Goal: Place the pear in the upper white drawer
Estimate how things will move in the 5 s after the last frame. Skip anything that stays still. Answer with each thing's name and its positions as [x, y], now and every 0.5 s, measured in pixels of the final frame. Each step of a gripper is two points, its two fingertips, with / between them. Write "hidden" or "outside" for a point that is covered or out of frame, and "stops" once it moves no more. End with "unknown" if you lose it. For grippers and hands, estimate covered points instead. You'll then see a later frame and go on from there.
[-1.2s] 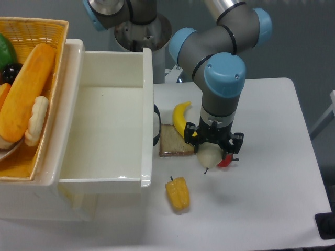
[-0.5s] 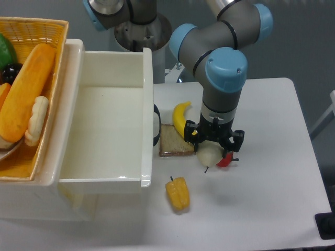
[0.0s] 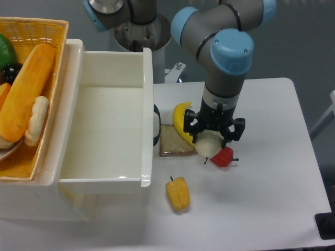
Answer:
pale pear: [208, 144] [203, 136] [197, 128] [188, 120] [165, 110] [141, 99] [122, 91] [116, 94] [109, 96] [113, 106] [116, 116]
gripper: [218, 145]/[200, 142] [213, 137]/[194, 134] [207, 131]/[188, 127] [200, 124]/[181, 121] [184, 103]/[164, 99] [145, 97]/[125, 90] [132, 98]/[111, 90] [125, 100]/[104, 92] [124, 102]/[97, 91] [126, 103]/[95, 90] [149, 103]/[115, 91]

